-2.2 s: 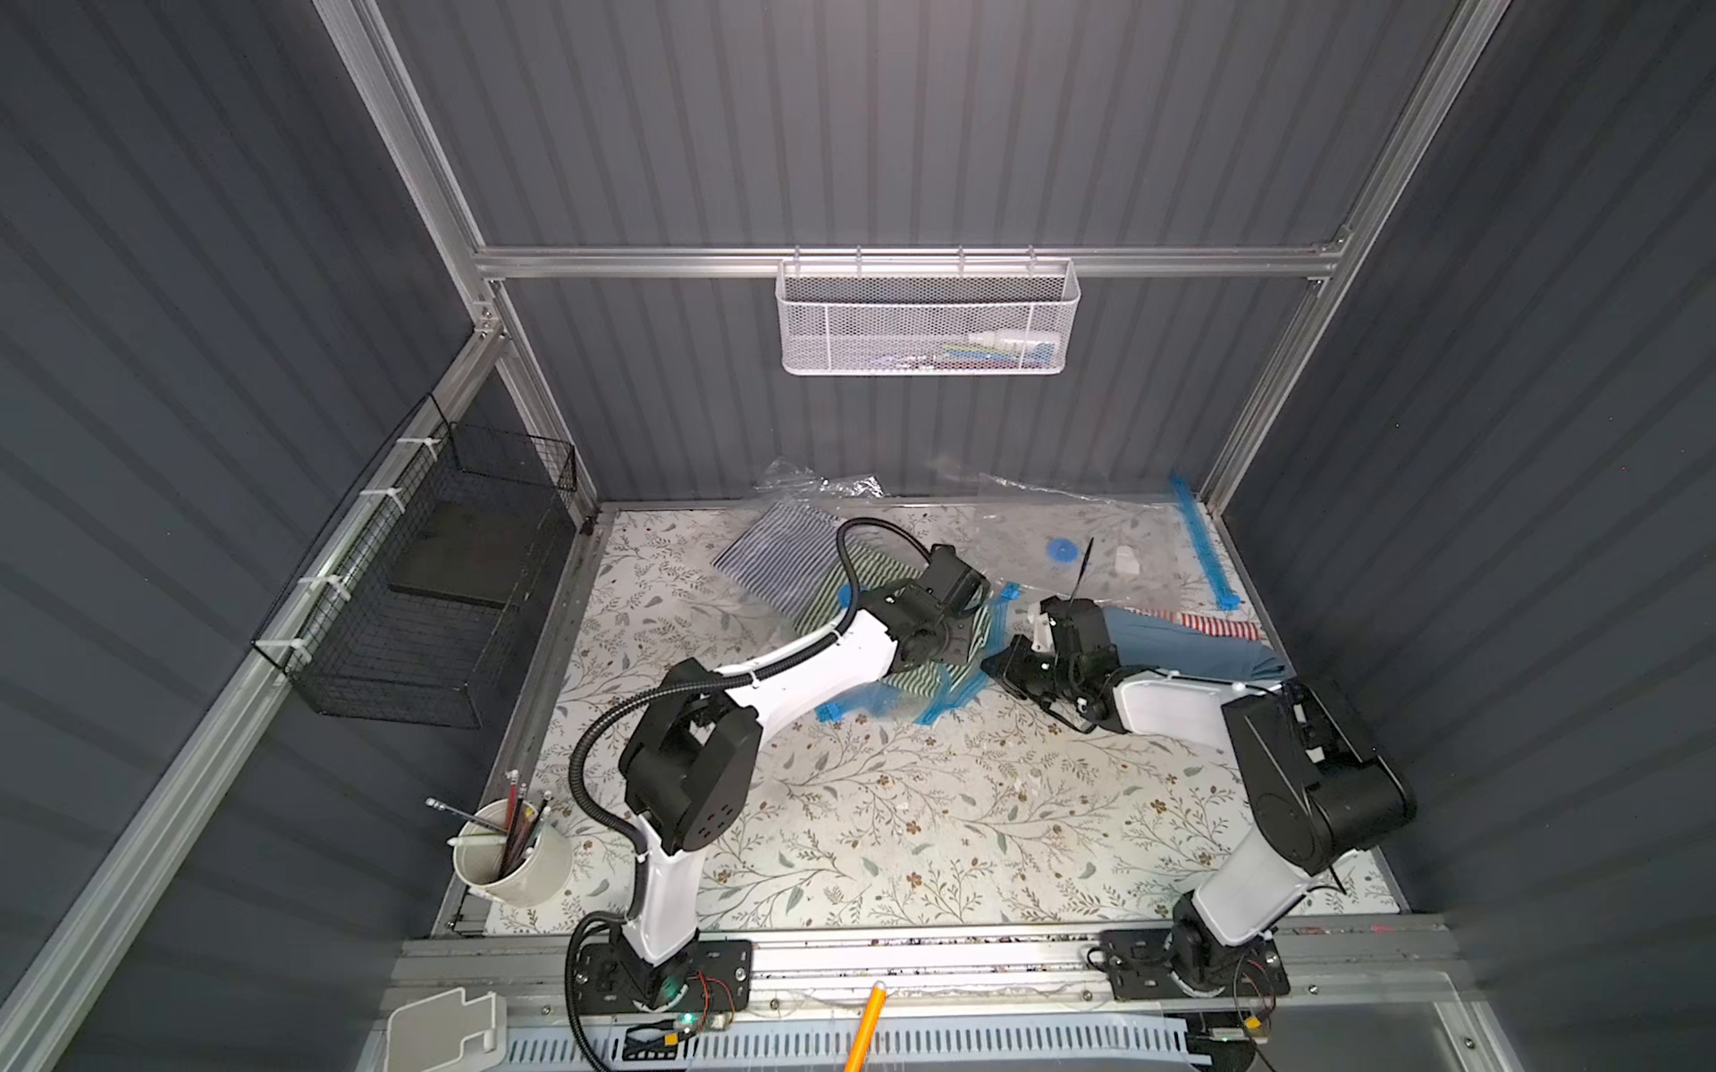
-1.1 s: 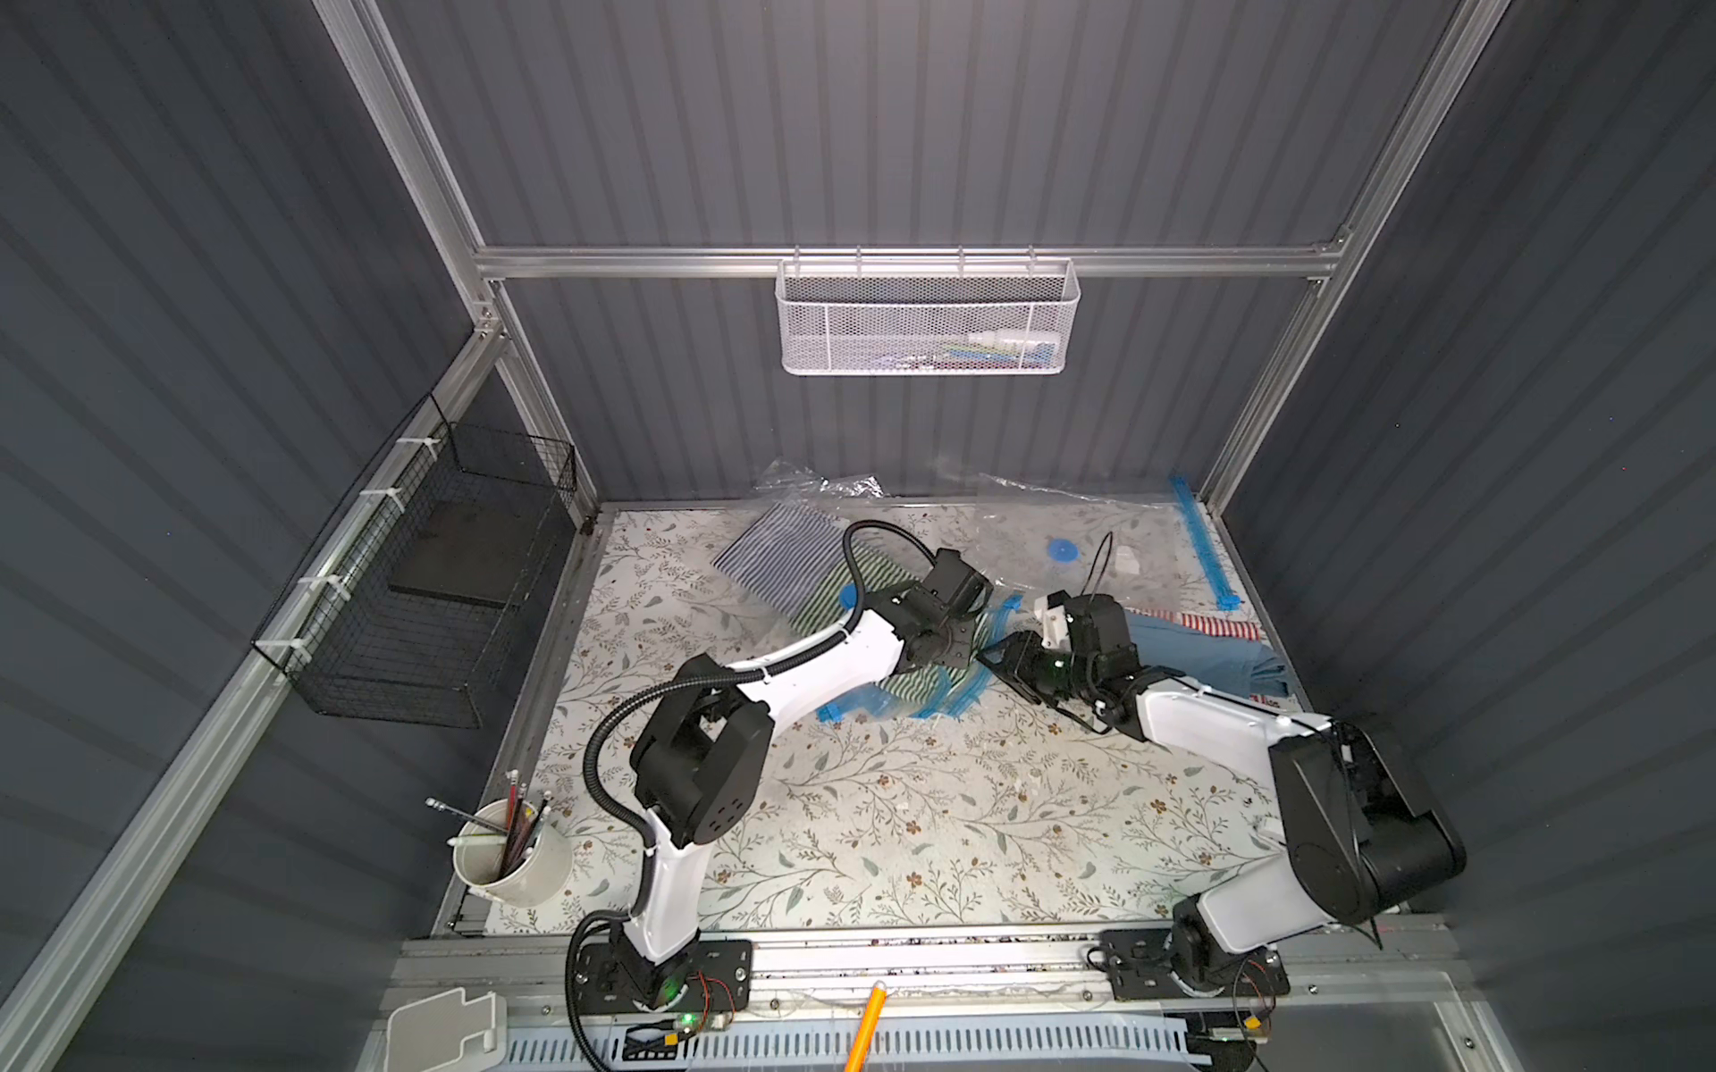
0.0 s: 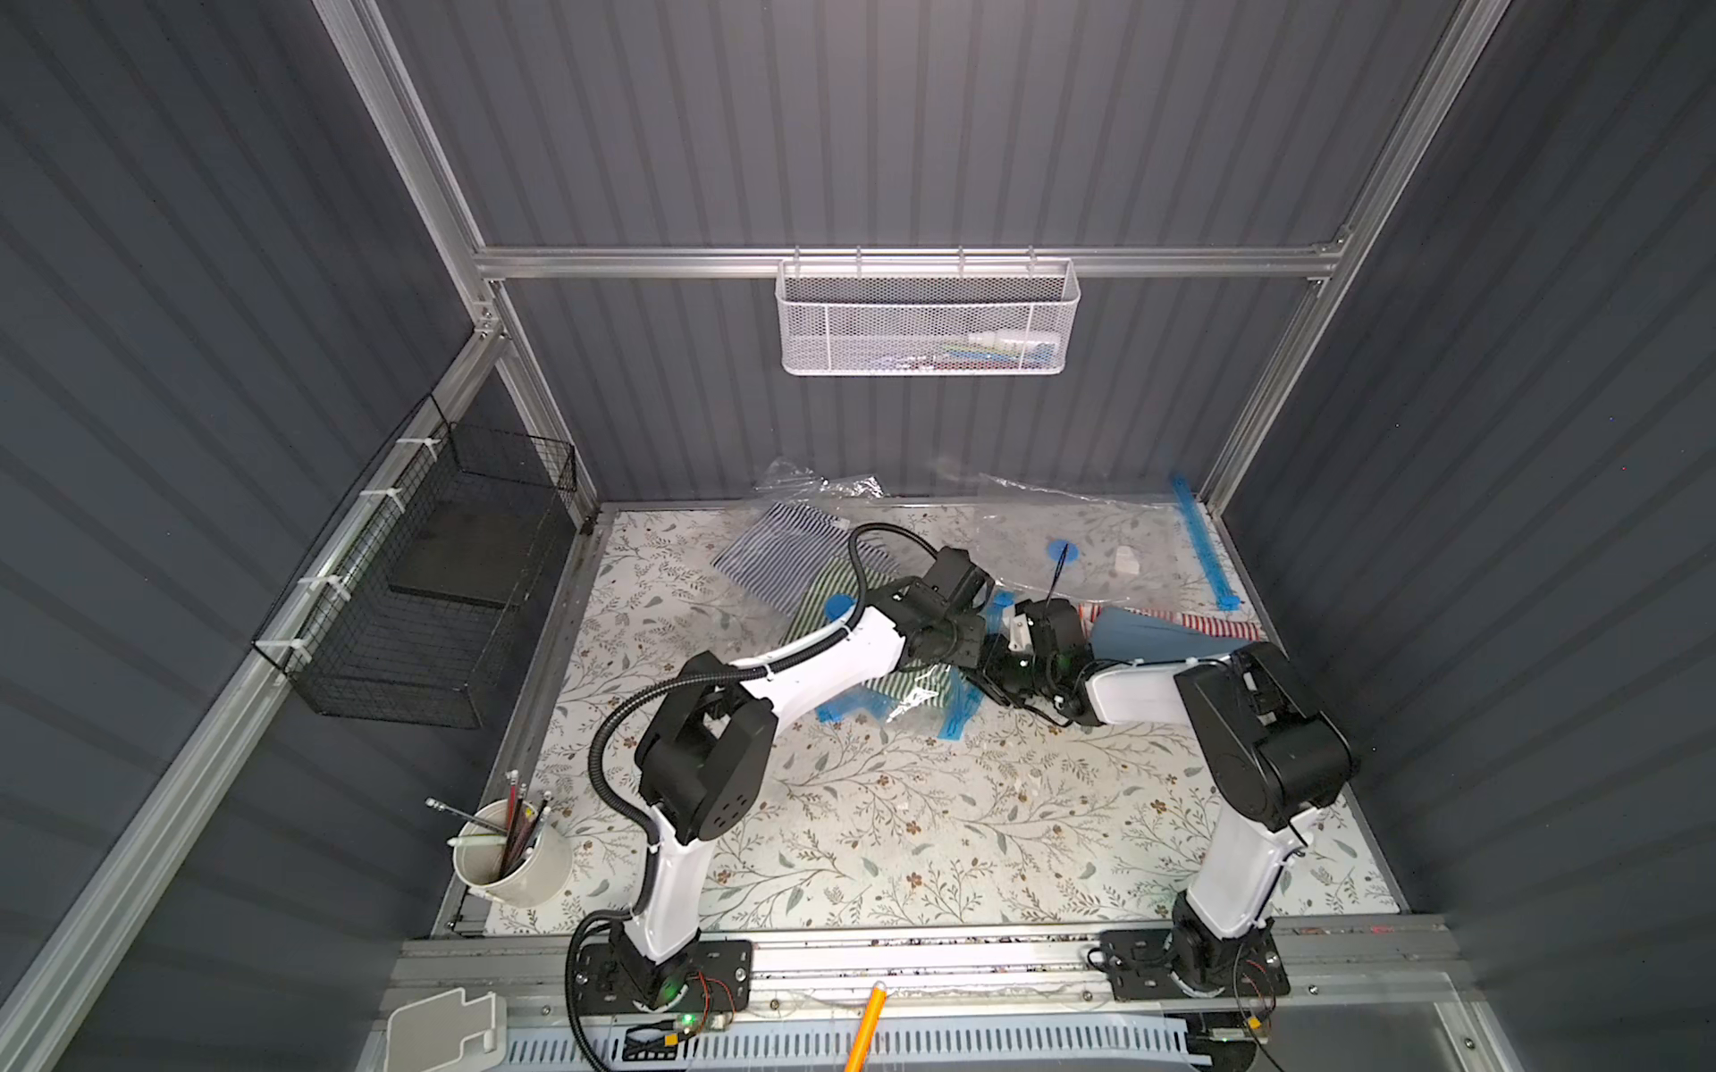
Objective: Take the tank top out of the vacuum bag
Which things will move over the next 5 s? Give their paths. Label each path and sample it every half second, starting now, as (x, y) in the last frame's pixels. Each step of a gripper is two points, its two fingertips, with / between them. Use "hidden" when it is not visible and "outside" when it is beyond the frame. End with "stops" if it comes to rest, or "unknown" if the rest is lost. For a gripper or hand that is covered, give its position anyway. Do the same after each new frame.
green striped tank top: (882, 635) (879, 635) (876, 641) (896, 649) (928, 646) (938, 649) (938, 648) (936, 646) (955, 665) (990, 665) (1040, 654)
clear vacuum bag with blue valve: (885, 630) (882, 632) (876, 638) (890, 643) (925, 641) (930, 646) (928, 646) (923, 646) (909, 659) (890, 658) (879, 654)
blue plastic zipper strip: (909, 686) (909, 686) (909, 686) (909, 686) (909, 686) (909, 686) (912, 684) (916, 681) (904, 689) (885, 689) (874, 689)
left gripper: (973, 659)/(979, 654) (976, 662)/(981, 657) (972, 662)/(977, 657) (960, 646)/(968, 635) (866, 641)/(874, 614) (855, 670)/(861, 651) (854, 672)/(857, 658) (849, 670)/(851, 661) (831, 678)/(834, 670) (812, 672)/(815, 664) (802, 668)/(804, 660)
right gripper: (957, 659)/(965, 678) (952, 659)/(960, 678) (954, 655)/(958, 668) (979, 641)/(981, 649) (1022, 632)/(1024, 641) (1027, 635)/(1030, 643) (1026, 635)/(1029, 643) (1025, 635)/(1027, 643) (1030, 630)/(1032, 638) (1060, 625)/(1063, 633) (1108, 611)/(1111, 619)

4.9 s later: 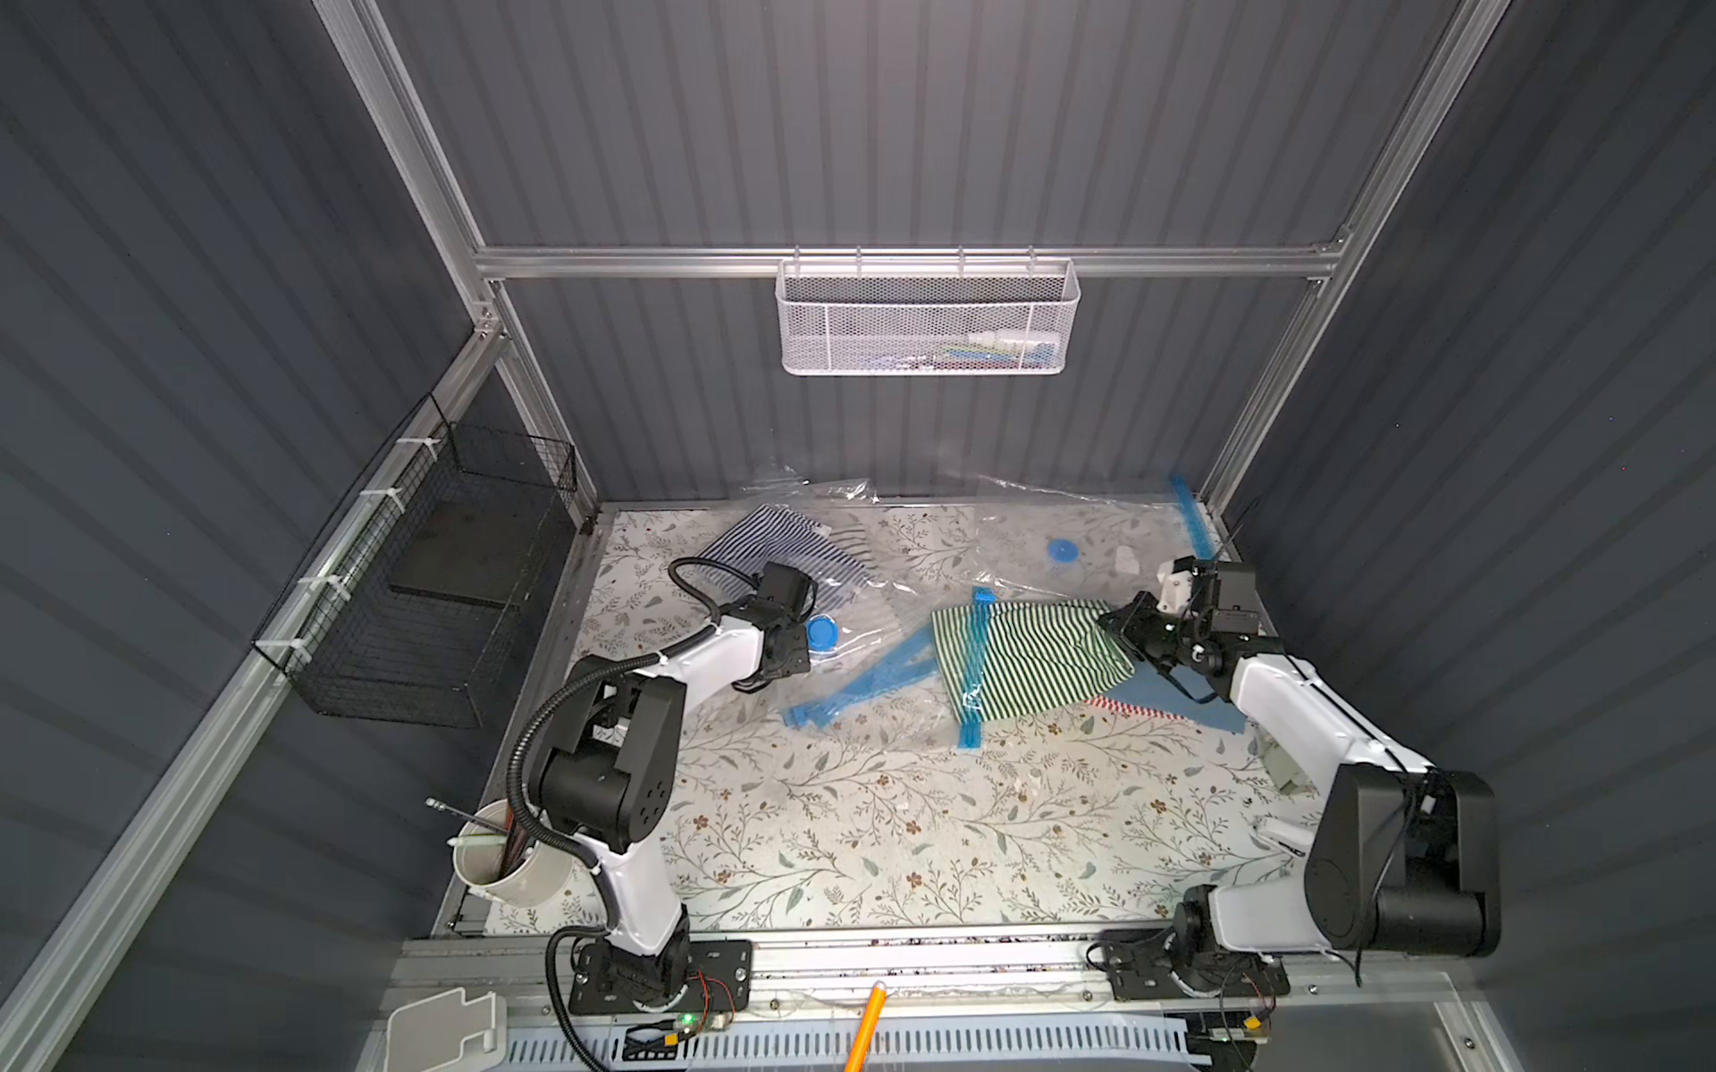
green striped tank top: (1027, 657) (1094, 643) (1121, 641) (1141, 641) (1153, 646) (1159, 654) stops
clear vacuum bag with blue valve: (879, 654) (877, 654) (877, 654) (880, 652) (883, 650) (885, 648) (889, 645) (892, 641) (905, 637) stops
right gripper: (1097, 616)/(1099, 624) (1153, 590)/(1156, 598) (1180, 584)/(1182, 592) (1211, 592)/(1213, 600) (1230, 609)/(1233, 622) (1225, 626)/(1231, 648) (1169, 610)/(1178, 632) (1113, 593)/(1126, 617) (1018, 606)/(1034, 628) (967, 630)/(980, 650) (971, 672)/(984, 691)

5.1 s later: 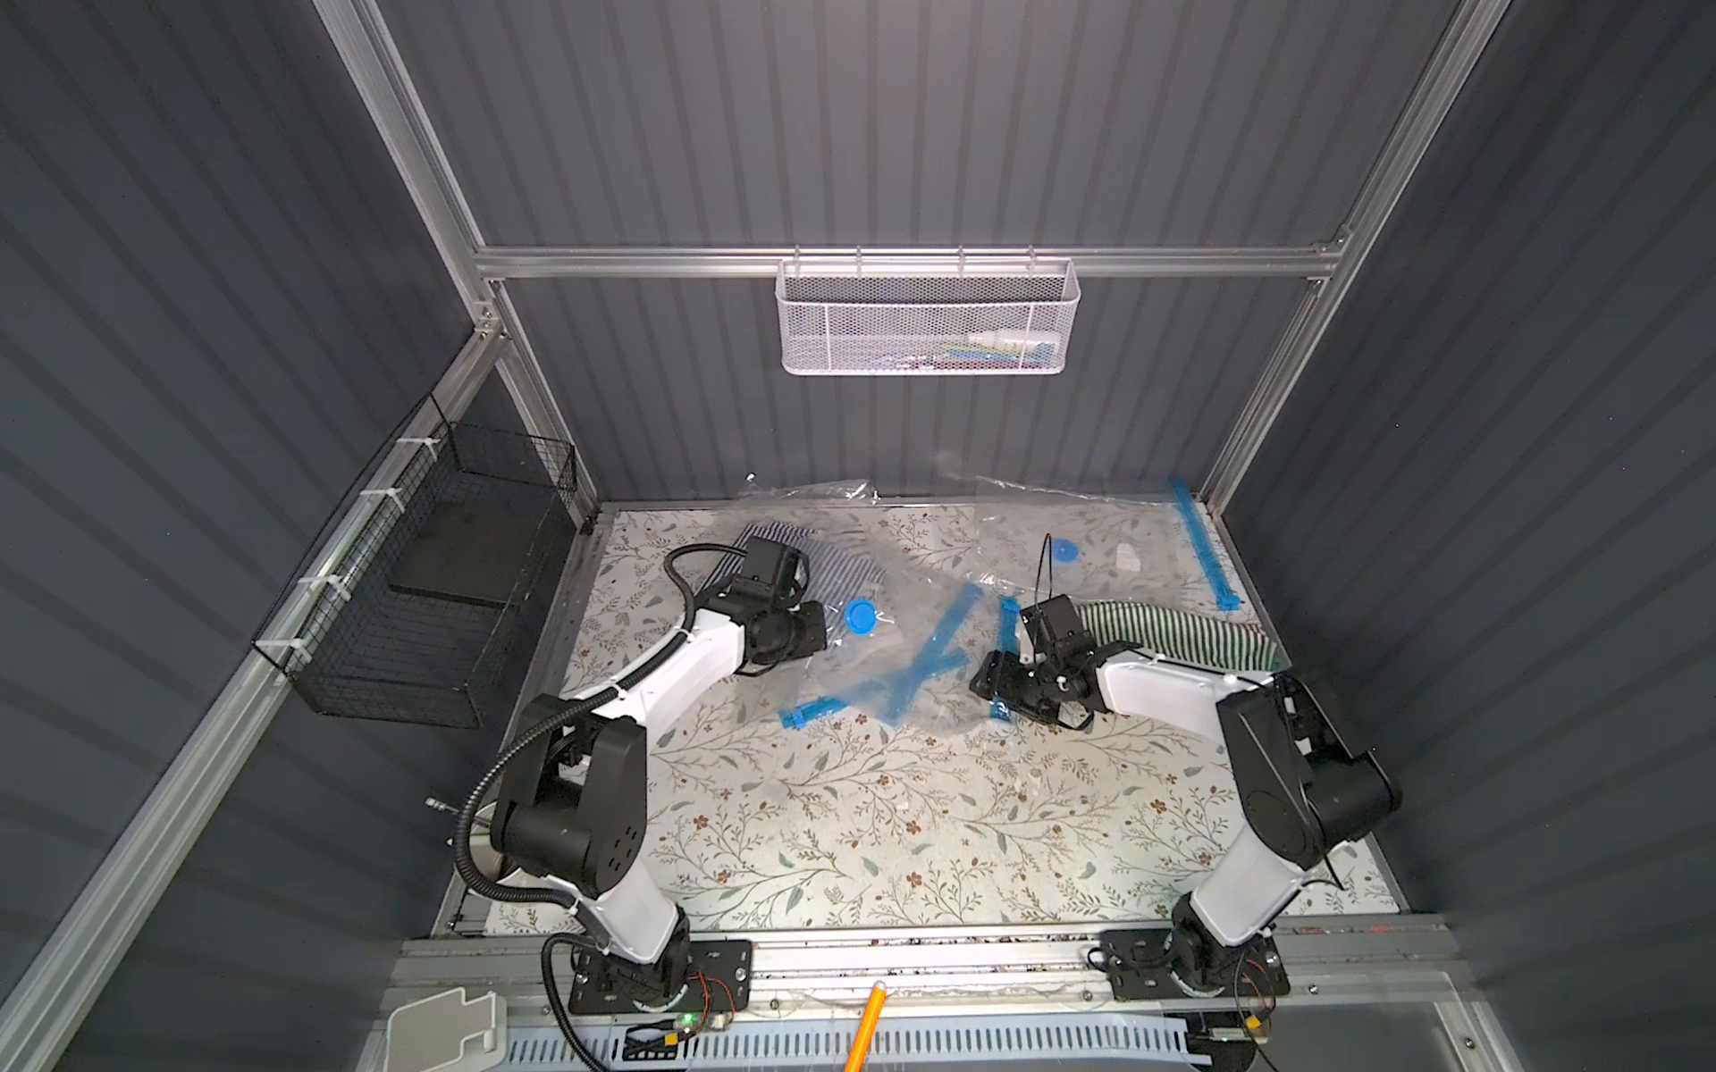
clear vacuum bag with blue valve: (909, 638) (901, 630) (948, 581) (974, 560) (971, 548) (981, 543) (1054, 526) (1085, 535) stops
left gripper: (826, 646)/(826, 638) (823, 646)/(823, 638) (830, 644)/(828, 616) (834, 643)/(829, 603) (834, 643)/(828, 603) (834, 643)/(828, 603) (834, 645)/(828, 605) (835, 649)/(832, 609) (862, 674)/(864, 632) (896, 703)/(904, 662) (912, 713)/(928, 675)
right gripper: (971, 681)/(984, 699) (984, 681)/(989, 689) (1039, 597)/(1043, 605) (1044, 551)/(1047, 559) (1033, 514)/(1036, 522) (1050, 492)/(1053, 500) (1153, 467)/(1156, 475) (1195, 467)/(1210, 489) (1141, 518)/(1168, 550) (1078, 603)/(1118, 653) (1056, 643)/(1102, 702)

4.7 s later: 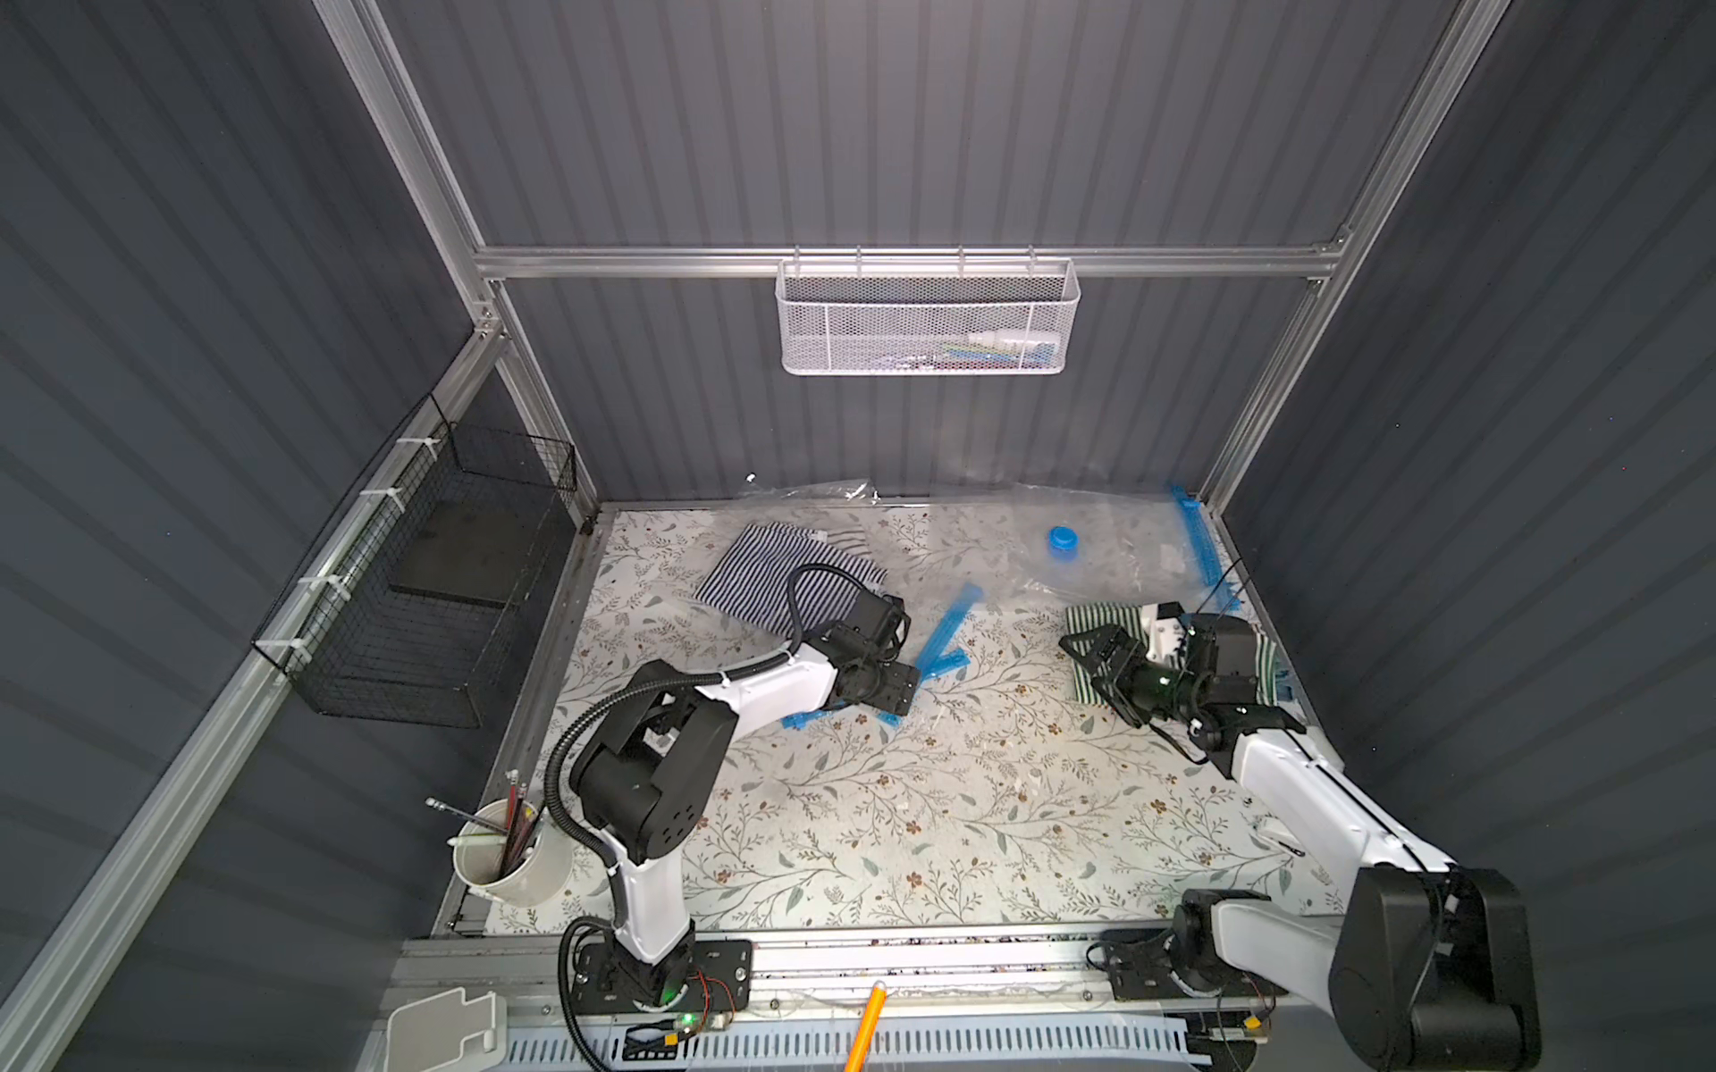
clear vacuum bag with blue zipper: (831, 595) (831, 595) (829, 596) (822, 605) (813, 621) (810, 627) (810, 627) (806, 620) (802, 613) stops
blue plastic zipper strip: (874, 689) (874, 689) (872, 690) (857, 701) (832, 719) (820, 724) stops
left gripper: (906, 713)/(917, 673) (908, 710)/(924, 674) (899, 706)/(912, 682) (883, 717)/(891, 708) (869, 732)/(879, 712) (876, 735)/(891, 697) (888, 743)/(905, 709) (888, 736)/(902, 712) (889, 724)/(899, 709) (892, 712)/(900, 702) (891, 709)/(899, 699)
right gripper: (1059, 641)/(1105, 702) (1055, 644)/(1100, 702) (1054, 644)/(1096, 701) (1048, 642)/(1087, 697) (1029, 645)/(1066, 694) (1012, 646)/(1048, 693) stops

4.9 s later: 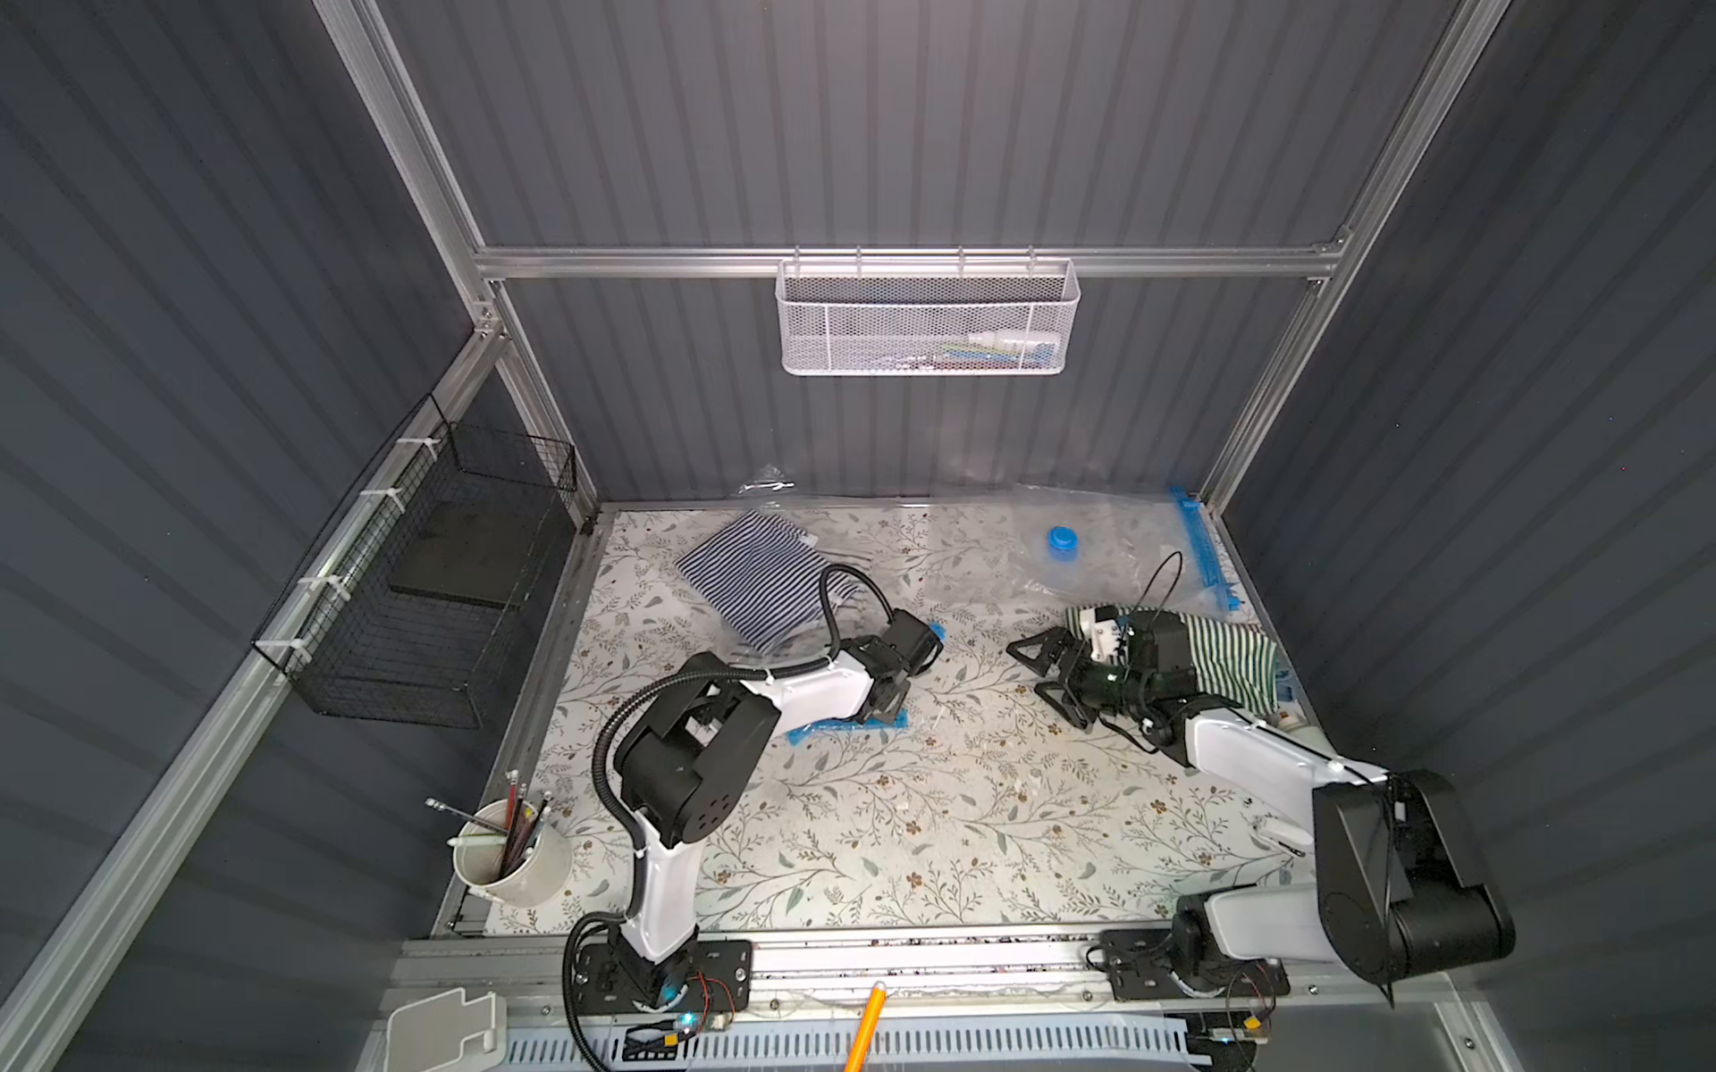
navy striped tank top: (767, 579) (767, 579) (775, 583) (783, 589) stops
clear vacuum bag with blue zipper: (796, 603) (799, 601) (814, 598) (824, 602) stops
left gripper: (890, 710)/(898, 699) (892, 703)/(900, 695) (910, 681)/(916, 673) (916, 674)/(922, 666) (919, 673)/(925, 665) (905, 668)/(912, 660) (900, 663)/(908, 655) (906, 663)/(914, 655) (909, 663)/(917, 655) (911, 649)/(919, 641) (912, 641)/(920, 633)
right gripper: (1005, 646)/(1040, 691) (1005, 648)/(1040, 694) (967, 666)/(997, 696) (946, 661)/(967, 684) (933, 651)/(943, 668) (937, 665)/(944, 674) (947, 668)/(952, 676) (943, 659)/(948, 668) (931, 651)/(936, 662) (913, 651)/(918, 662) (901, 641)/(906, 653)

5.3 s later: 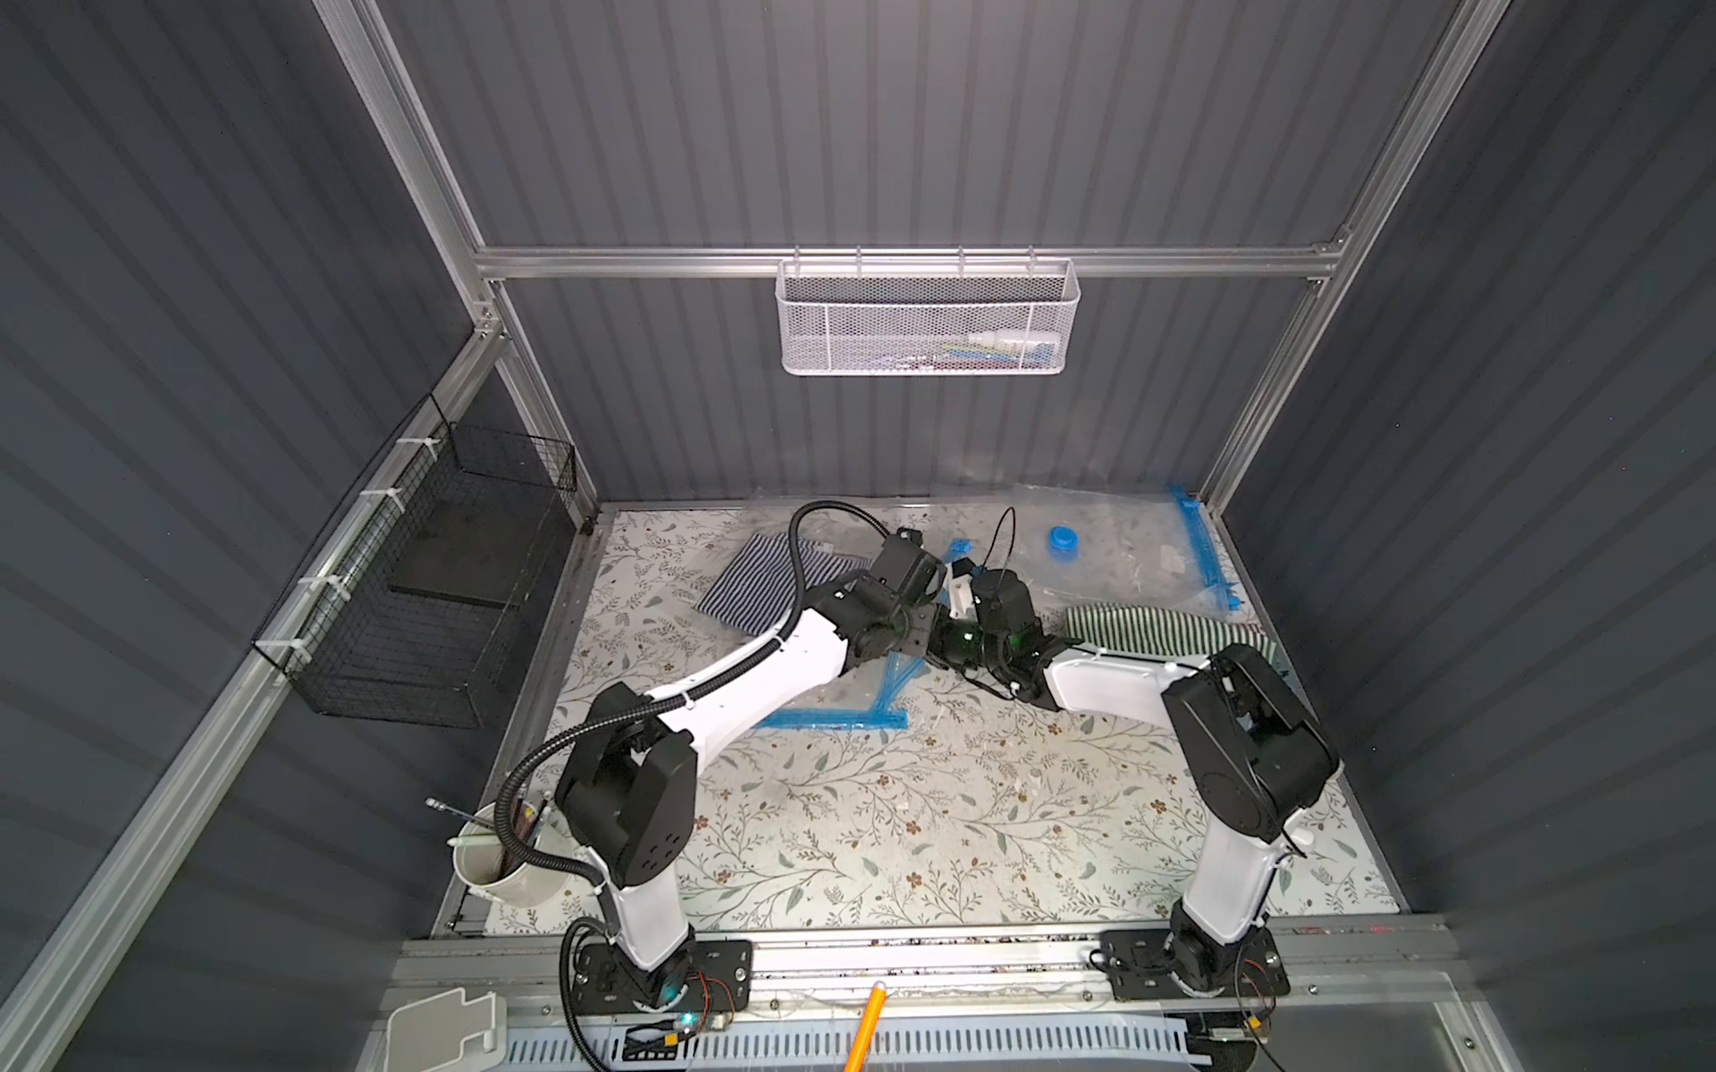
right gripper: (906, 632)/(912, 646) (896, 643)/(901, 657) (887, 648)/(892, 662) (882, 642)/(887, 659) (880, 633)/(885, 651) (890, 635)/(895, 654) (882, 630)/(888, 649) (874, 626)/(880, 645) (865, 625)/(870, 642) (860, 628)/(863, 639) (877, 632)/(880, 643)

